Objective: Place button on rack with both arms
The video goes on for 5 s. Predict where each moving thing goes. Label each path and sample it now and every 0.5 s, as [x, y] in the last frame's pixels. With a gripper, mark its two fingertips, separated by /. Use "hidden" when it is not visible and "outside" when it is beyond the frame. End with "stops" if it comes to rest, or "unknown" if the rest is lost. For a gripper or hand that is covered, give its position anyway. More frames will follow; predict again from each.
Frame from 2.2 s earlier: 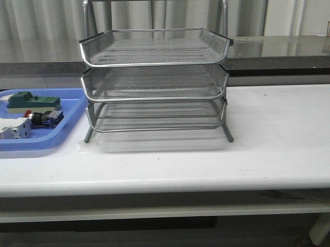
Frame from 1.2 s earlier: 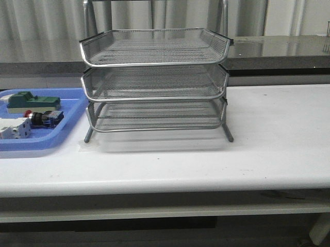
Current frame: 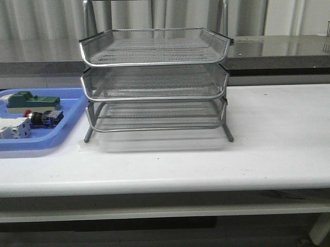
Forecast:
silver wire mesh tray: [155, 82] [155, 82] [155, 82] [155, 82] [155, 82] [155, 82] [154, 82] [153, 93] [152, 101] stops
robot's right gripper: outside outside [268, 62]/[279, 75] [232, 77]/[242, 92] [219, 78]/[228, 93] [203, 92]/[209, 102] [202, 92]/[205, 98] [210, 114]/[214, 121] [215, 126]/[223, 138] [219, 125]/[235, 145] [304, 101]/[329, 110]

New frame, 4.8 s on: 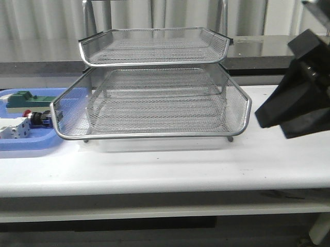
robot's right gripper: [261, 117]/[282, 130] outside outside outside stops

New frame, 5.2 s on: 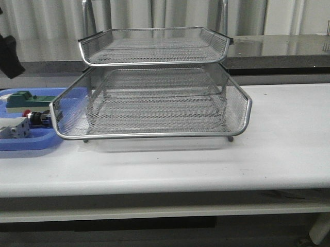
red-capped push button switch: [44, 119] [44, 119] [44, 119] [43, 119] [41, 104] [34, 58] [39, 24] [74, 26] [104, 42] [127, 78] [146, 109]
robot's left gripper: outside/[16, 74] [32, 89]/[42, 104] [39, 116]/[48, 131] [42, 119]/[49, 131] [43, 115]/[46, 121] [38, 63]/[43, 68] outside/[16, 5] [33, 5]/[40, 10] [139, 64]/[143, 71] [158, 91]/[163, 100] [157, 88]/[165, 102]

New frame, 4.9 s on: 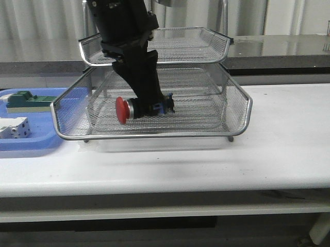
red-capped push button switch: [145, 108] [148, 114] stops
robot's left gripper: [157, 89]/[165, 102] [156, 66]/[166, 77] outside outside outside outside outside outside stops
robot's right gripper: outside outside outside outside outside outside outside outside outside outside [289, 141]/[289, 141]

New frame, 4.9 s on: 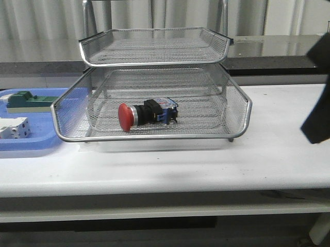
red-capped push button switch: [148, 114] [148, 114] [151, 110] [152, 102] [153, 93] [154, 85] stops
silver wire mesh tray: [152, 103] [152, 103] [155, 100] [155, 94] [155, 88] [155, 82] stops
robot's right gripper: [319, 137]/[319, 137] [200, 174]/[200, 174] [176, 166]/[176, 166] [185, 128]/[185, 128] [188, 119]/[188, 119] [227, 77]/[227, 77] outside outside outside outside outside

